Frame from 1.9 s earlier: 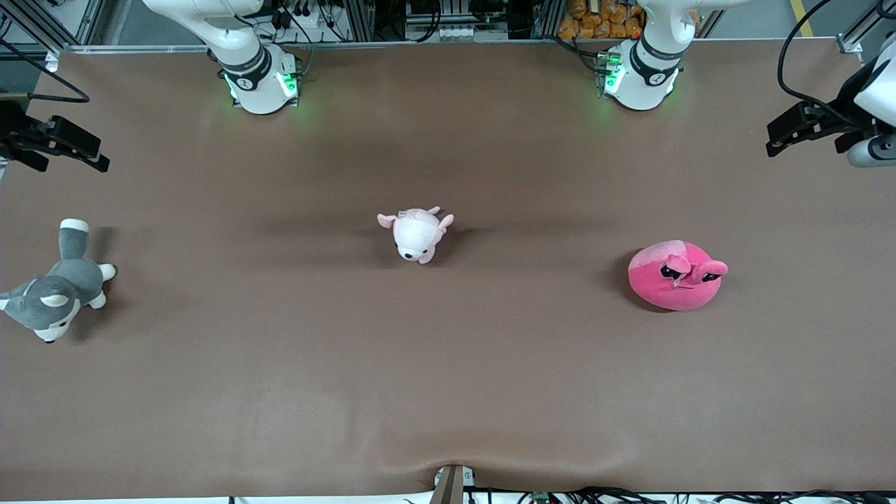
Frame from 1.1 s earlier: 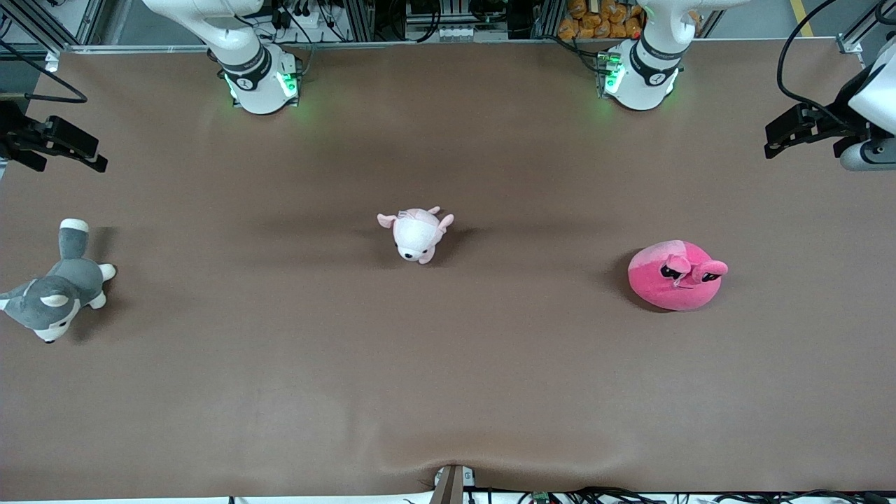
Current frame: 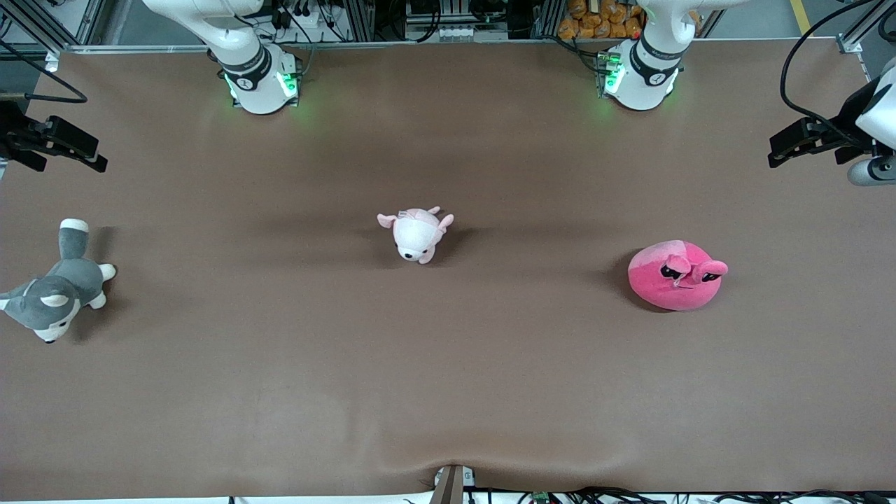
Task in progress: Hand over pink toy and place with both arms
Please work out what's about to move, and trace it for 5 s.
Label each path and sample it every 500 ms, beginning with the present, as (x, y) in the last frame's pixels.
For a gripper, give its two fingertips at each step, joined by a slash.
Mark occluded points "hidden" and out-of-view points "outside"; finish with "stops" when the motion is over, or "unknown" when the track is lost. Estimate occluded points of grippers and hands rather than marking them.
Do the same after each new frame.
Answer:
robot's left gripper: (775, 166)/(837, 161) (771, 167)/(833, 161) (775, 169)/(838, 164) (777, 176)/(841, 172) (777, 178)/(841, 171) (778, 183)/(839, 172) (801, 185)/(861, 171) (785, 201)/(838, 179) (773, 224)/(813, 191) (738, 247)/(769, 208) (712, 262)/(729, 218)
robot's right gripper: (46, 166)/(103, 167) (46, 166)/(103, 167) (46, 166)/(103, 167) (45, 166)/(102, 167) (38, 166)/(96, 166) (46, 175)/(103, 175) (80, 194)/(137, 190) (53, 191)/(111, 189) (40, 187)/(98, 187) stops

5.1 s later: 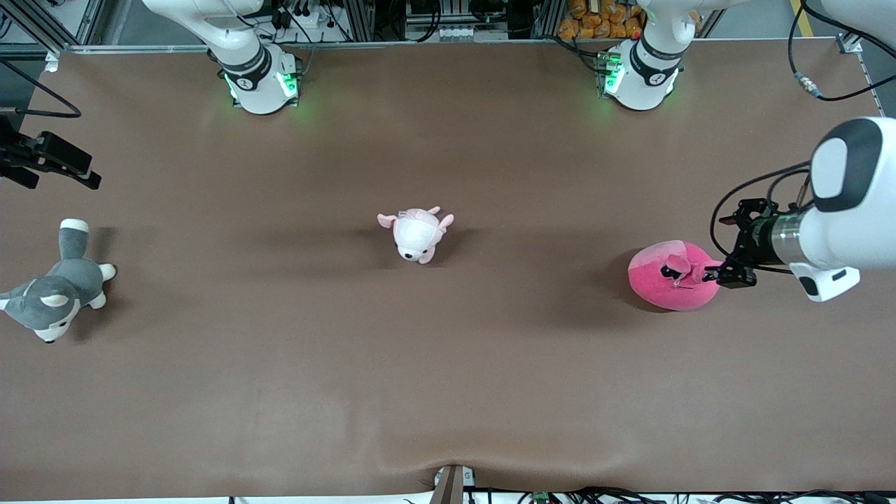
pink round plush toy: (676, 276) (676, 276) (676, 276) (675, 275) (677, 278) (657, 281) (614, 285) (528, 268) (444, 251) (410, 235) (376, 218)
robot's left gripper: (712, 266)/(725, 221) (717, 277)/(726, 234) (718, 281)/(724, 239) (712, 278)/(715, 249) (710, 268)/(711, 263) (697, 273)/(697, 268) (636, 261)/(636, 255) (536, 249)/(535, 243) (448, 229)/(447, 223) (395, 199)/(393, 194) (376, 183)/(375, 178)
robot's right gripper: (38, 183)/(96, 184) (38, 183)/(96, 184) (33, 182)/(91, 184) (26, 178)/(84, 180) (30, 173)/(85, 173) outside/(51, 162) (39, 165)/(97, 164) (46, 223)/(102, 221) (169, 217)/(204, 208) (260, 197)/(288, 210) (283, 196)/(303, 230)

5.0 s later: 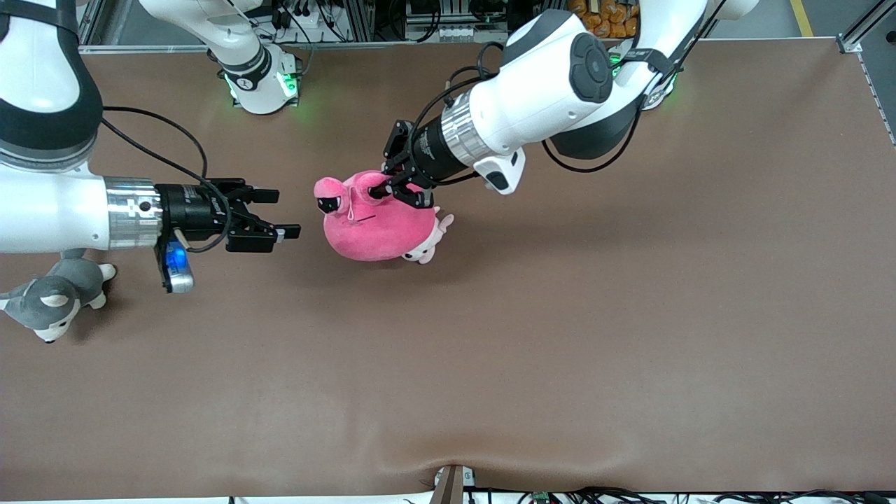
pink round plush toy: (377, 218) (366, 211) (355, 204) (341, 203) (265, 204) (236, 215) (223, 231) (214, 246) (210, 255) (206, 260) (204, 262)
robot's left gripper: (376, 184)/(375, 178) (358, 176)/(357, 170) (355, 172)/(353, 167) (353, 172)/(352, 166) (406, 211)/(401, 171) (476, 231)/(483, 184) (476, 231)/(483, 184) (515, 241)/(530, 197) (517, 242)/(534, 198) (517, 242)/(534, 198) (539, 245)/(568, 206)
robot's right gripper: (282, 196)/(302, 230) (302, 188)/(323, 223) (309, 170)/(325, 191) (309, 174)/(311, 178) (226, 175)/(228, 178) (173, 191)/(174, 193) (180, 212)/(181, 214) (178, 225)/(179, 228) (158, 224)/(164, 242) (117, 248)/(143, 258) (112, 261)/(159, 256)

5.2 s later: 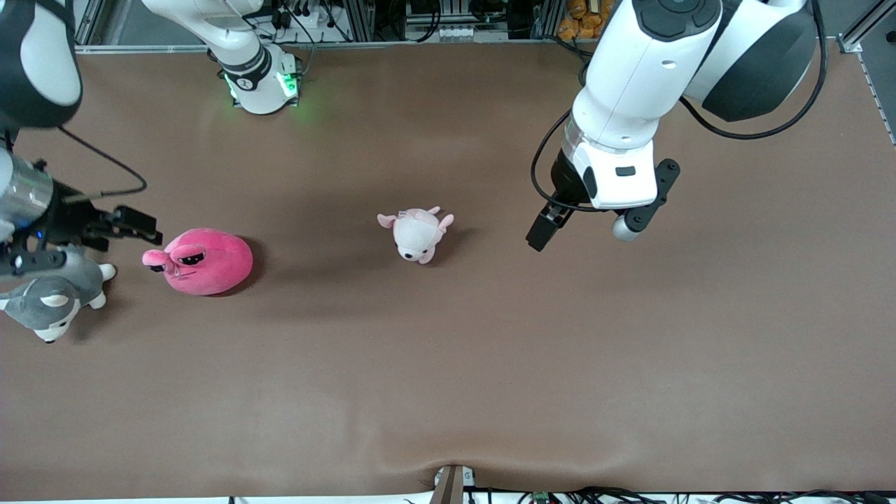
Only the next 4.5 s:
robot's left gripper: (539, 246)/(567, 207) (681, 259)/(707, 216) (672, 248)/(700, 206) (695, 226)/(742, 199) (718, 197)/(775, 182) (712, 197)/(769, 185) (728, 173)/(788, 164) (736, 164)/(797, 154) (767, 157)/(832, 153) (778, 152)/(840, 148)
robot's right gripper: (107, 247)/(158, 241) (90, 196)/(141, 197) (81, 174)/(139, 174) (73, 169)/(129, 171) (61, 162)/(117, 166) stops

